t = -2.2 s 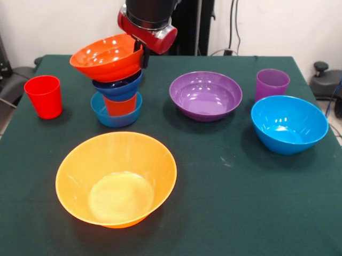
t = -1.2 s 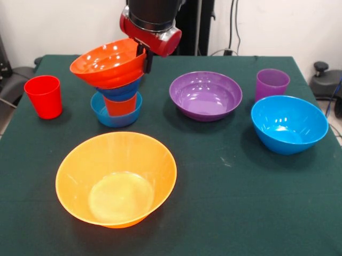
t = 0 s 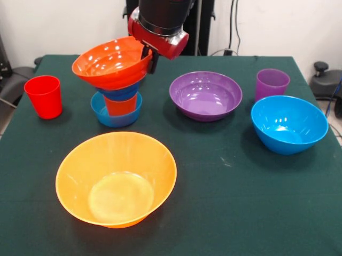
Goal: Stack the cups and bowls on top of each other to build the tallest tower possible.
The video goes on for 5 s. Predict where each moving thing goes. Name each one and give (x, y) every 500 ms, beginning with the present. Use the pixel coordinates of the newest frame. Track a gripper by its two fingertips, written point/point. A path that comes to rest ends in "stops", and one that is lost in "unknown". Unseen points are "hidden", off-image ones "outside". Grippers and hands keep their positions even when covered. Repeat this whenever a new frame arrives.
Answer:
orange ribbed bowl: (112, 63) (107, 60) (106, 60) (106, 60) (107, 60) (107, 62) (106, 62) (105, 61) (105, 59) (106, 58) (108, 60)
gripper: (149, 73)/(149, 73) (143, 70)/(143, 70) (142, 70)/(142, 70) (142, 70)/(142, 70) (144, 72)/(144, 72) (142, 78)/(142, 78) (141, 78)/(141, 78) (149, 88)/(133, 78) (152, 88)/(136, 78) (153, 86)/(138, 77) (142, 77)/(141, 76)

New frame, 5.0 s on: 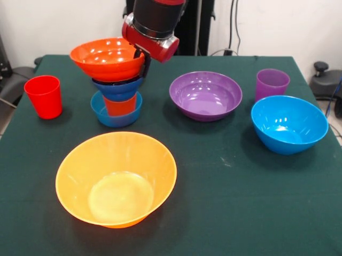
orange ribbed bowl: (108, 60) (108, 60) (108, 60) (106, 61) (105, 62) (108, 61) (110, 60) (111, 52) (109, 47) (108, 47) (107, 49)
gripper: (141, 77)/(141, 76) (140, 76)/(140, 76) (140, 76)/(140, 76) (138, 75)/(138, 75) (140, 76)/(140, 76) (142, 75)/(142, 75) (146, 72)/(146, 72) (147, 63)/(147, 63) (146, 57)/(146, 57) (144, 59)/(144, 59) (145, 61)/(145, 61)

